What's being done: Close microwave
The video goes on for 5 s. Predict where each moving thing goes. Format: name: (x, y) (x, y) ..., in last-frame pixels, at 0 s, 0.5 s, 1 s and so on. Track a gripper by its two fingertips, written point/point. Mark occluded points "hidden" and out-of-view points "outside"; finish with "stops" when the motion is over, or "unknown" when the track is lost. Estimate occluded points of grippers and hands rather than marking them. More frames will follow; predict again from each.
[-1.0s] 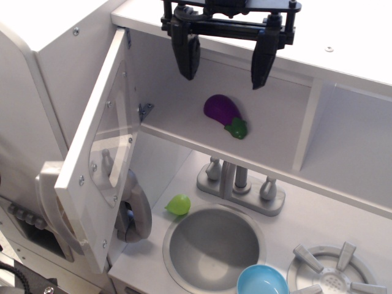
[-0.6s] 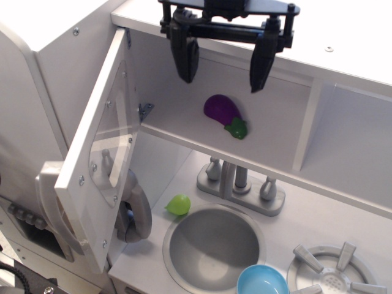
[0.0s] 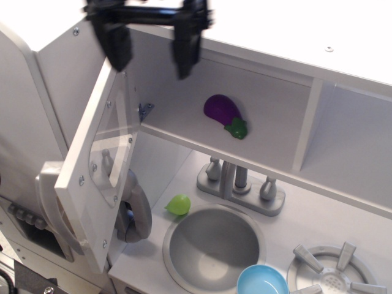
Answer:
white microwave door: (101, 150) (101, 150) (101, 150) (121, 150) (173, 139) (195, 128) (198, 126) (198, 125) (200, 125) (211, 111) (216, 105)
black robot gripper: (119, 70)/(183, 78) (57, 98)/(117, 107) (60, 117)/(121, 127) (96, 133)/(158, 141) (167, 128)/(234, 133) (188, 141)/(260, 151) (160, 166)/(228, 183) (129, 165)/(186, 180) (149, 143)/(205, 154) (176, 123)/(232, 129) (189, 114)/(244, 119)

